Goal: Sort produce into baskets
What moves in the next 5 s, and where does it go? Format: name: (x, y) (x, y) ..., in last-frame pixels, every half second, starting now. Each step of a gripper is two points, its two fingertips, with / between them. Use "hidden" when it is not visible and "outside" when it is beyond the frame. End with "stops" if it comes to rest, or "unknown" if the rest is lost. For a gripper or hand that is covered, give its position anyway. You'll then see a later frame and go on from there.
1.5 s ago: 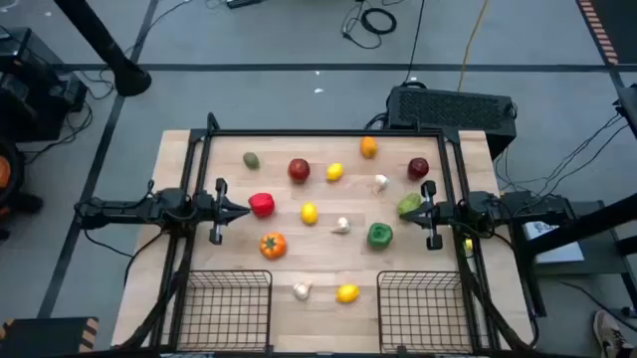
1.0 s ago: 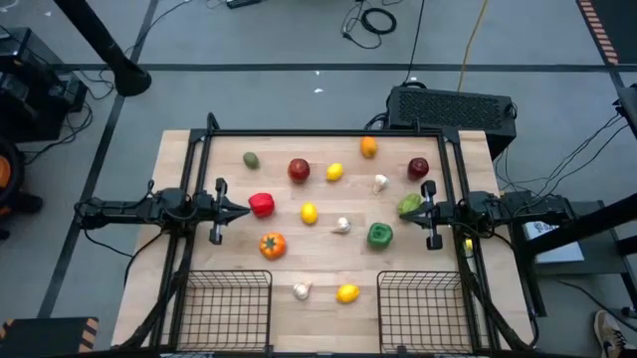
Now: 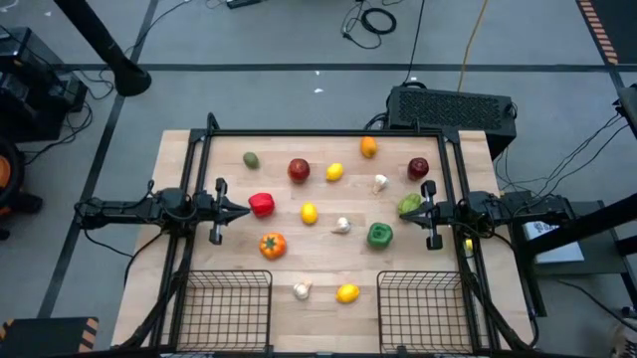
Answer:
robot's left gripper: (250, 211)/(250, 213) (250, 211)/(250, 213) (250, 211)/(250, 213) (250, 211)/(250, 213) (250, 211)/(250, 213) (250, 211)/(250, 213) (250, 211)/(250, 213) (250, 211)/(250, 213) (250, 210)/(250, 212) (250, 209)/(250, 211) (242, 186)/(242, 188)

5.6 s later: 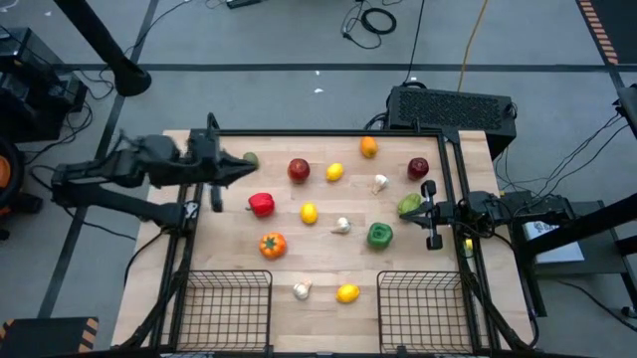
robot's left gripper: (260, 164)/(261, 166) (294, 194)/(295, 196) (295, 196)/(296, 198) (295, 194)/(295, 196) (297, 202)/(298, 204) (293, 222)/(293, 224) (286, 235)/(286, 237) (288, 233)/(288, 235) (277, 233)/(277, 234) (257, 228)/(257, 230) (248, 226)/(248, 228)
robot's right gripper: (400, 216)/(400, 216) (403, 219)/(403, 219) (422, 158)/(422, 158) (359, 209)/(359, 209) (341, 208)/(341, 208) (344, 212)/(344, 212) (334, 210)/(334, 210) (327, 217)/(327, 217) (318, 232)/(318, 232) (284, 247)/(283, 244) (276, 255)/(273, 245)

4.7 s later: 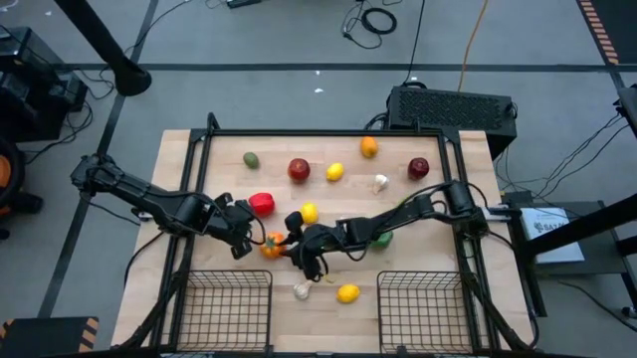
orange tomato: (273, 245) (273, 245) (272, 244) (272, 242) (272, 240) (272, 239) (273, 238) (276, 236) (277, 231) (285, 230) (312, 239)
robot's left gripper: (251, 226)/(251, 227) (248, 227)/(249, 229) (255, 228)/(255, 230) (255, 230)/(255, 232) (258, 233)/(258, 235) (260, 230)/(260, 232) (261, 229)/(261, 231) (263, 229)/(264, 231) (260, 220)/(261, 221) (259, 219)/(259, 220) (259, 214)/(259, 216)
robot's right gripper: (279, 251)/(277, 244) (275, 256)/(272, 247) (274, 250)/(271, 242) (272, 250)/(269, 243) (271, 247)/(268, 240) (271, 241)/(269, 235) (270, 238)/(270, 236) (270, 238)/(270, 238) (273, 232)/(273, 232) (281, 227)/(281, 227) (320, 236)/(320, 236)

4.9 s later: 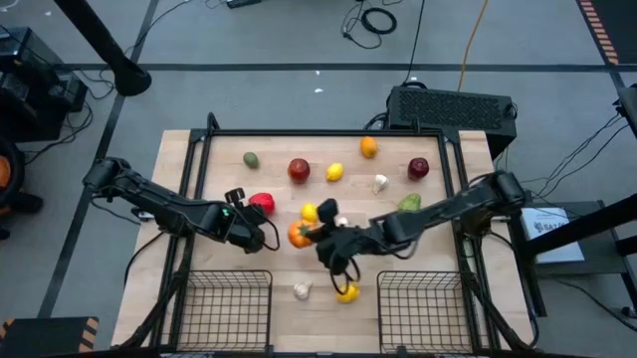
orange tomato: (302, 234) (339, 253) (377, 272) (415, 291) (403, 294) (399, 297) (396, 300) stops
robot's left gripper: (259, 214)/(259, 216) (259, 213)/(260, 215) (264, 211)/(265, 213) (269, 212)/(270, 214) (269, 212)/(270, 214) (269, 214)/(270, 216) (269, 216)/(270, 218) (302, 232)/(302, 234) (297, 234)/(297, 236) (304, 205)/(306, 210) (328, 216)/(331, 228)
robot's right gripper: (307, 235)/(307, 235) (361, 257)/(361, 257) (396, 291)/(396, 291) (422, 296)/(422, 296) (408, 293)/(408, 293) (399, 296)/(399, 294) (403, 309)/(403, 295) (387, 265)/(390, 251) (377, 252)/(379, 239) (374, 242)/(376, 230) (375, 225)/(377, 212)

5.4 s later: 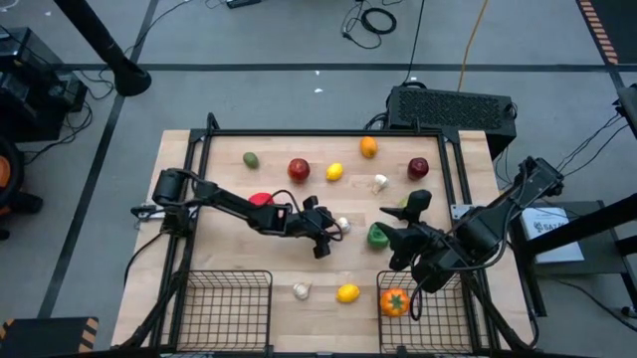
white garlic bulb: (341, 226) (341, 226) (342, 226) (343, 227) (329, 227) (306, 225) (276, 257) (258, 288) (254, 293) stops
robot's left gripper: (335, 221)/(338, 233) (332, 226)/(334, 238) (333, 227)/(334, 234) (334, 229)/(335, 232) (338, 222)/(338, 225) (301, 224)/(301, 226) (260, 260)/(260, 262) (246, 300)/(247, 303) (244, 297)/(244, 300) (244, 287)/(249, 299) (269, 254)/(273, 265)
robot's right gripper: (377, 222)/(380, 209) (377, 224)/(380, 211) (377, 224)/(380, 211) (377, 225)/(380, 212) (377, 225)/(380, 212) (377, 228)/(380, 215) (378, 238)/(380, 224) (371, 253)/(373, 240) (364, 260)/(366, 247) stops

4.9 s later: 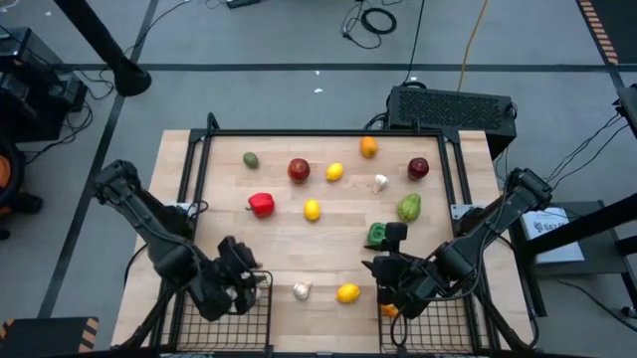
robot's left gripper: (264, 266)/(268, 277) (273, 224)/(280, 234) (260, 207)/(267, 215) (241, 208)/(247, 217) (238, 206)/(244, 216) (242, 203)/(248, 214) (246, 204)/(251, 215) (249, 202)/(253, 209) stops
robot's right gripper: (363, 260)/(365, 247) (354, 248)/(356, 236) (350, 254)/(350, 243) (352, 249)/(352, 236) (356, 265)/(355, 252) (356, 267)/(354, 254) (353, 268)/(351, 255) stops

